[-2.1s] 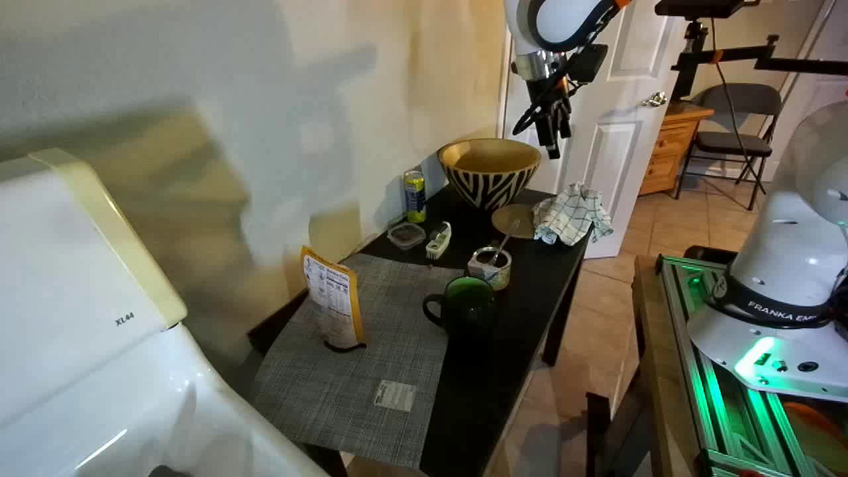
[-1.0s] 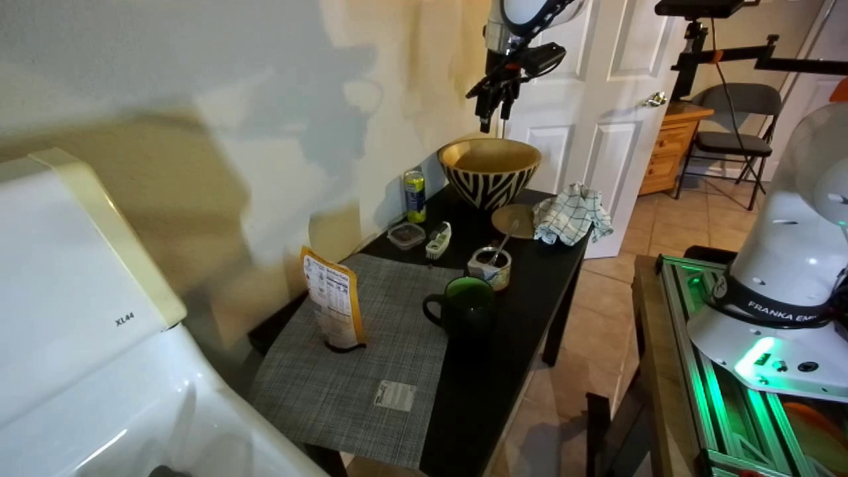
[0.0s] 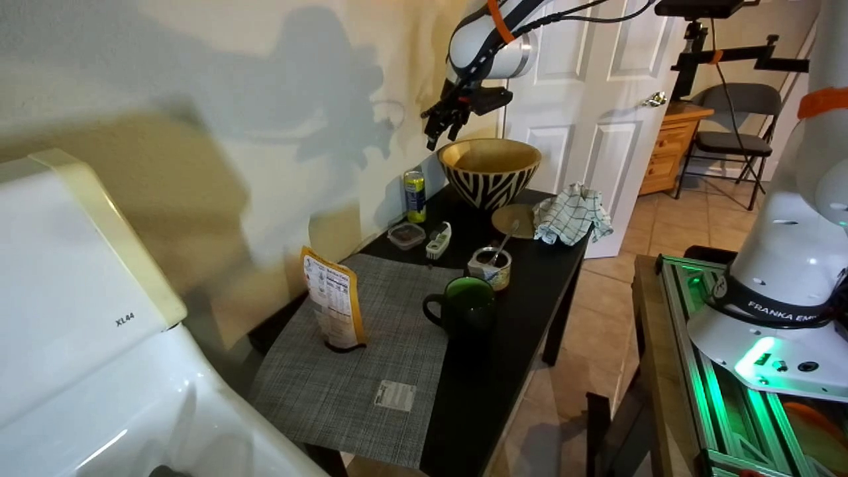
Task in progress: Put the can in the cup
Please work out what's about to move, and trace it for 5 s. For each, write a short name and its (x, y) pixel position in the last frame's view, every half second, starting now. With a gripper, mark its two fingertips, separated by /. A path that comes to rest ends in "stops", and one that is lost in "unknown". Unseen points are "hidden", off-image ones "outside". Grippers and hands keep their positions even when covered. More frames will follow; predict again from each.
yellow and blue can: (415, 196) (415, 196) (415, 196) (415, 196) (415, 196) (415, 196) (418, 194) (427, 187) (437, 176) (436, 181) (455, 214)
gripper: (451, 140)/(432, 149) (435, 159)/(418, 171) (433, 158)/(416, 169) (429, 164)/(411, 176) (425, 170)/(407, 182) (419, 176)/(406, 185) (417, 178)/(406, 186) (434, 162)/(425, 173) (435, 149)/(431, 163) (433, 147)/(435, 161) (446, 193)/(460, 213)

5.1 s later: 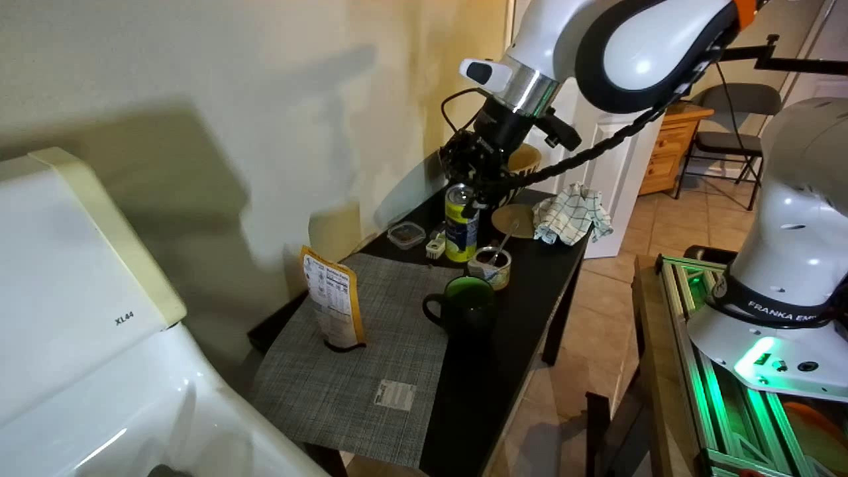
yellow and blue can: (461, 223) (452, 208) (463, 220) (472, 234) (472, 248) (467, 258) (465, 267) (463, 276) (460, 288) (460, 297) (462, 296)
gripper: (450, 195)/(466, 216) (443, 175)/(461, 196) (449, 186)/(468, 207) (462, 203)/(482, 219) (459, 217)/(479, 233) (453, 227)/(472, 243) (452, 236)/(471, 251) (449, 249)/(468, 265) (443, 260)/(461, 278) (440, 270)/(461, 290) (432, 256)/(460, 283)

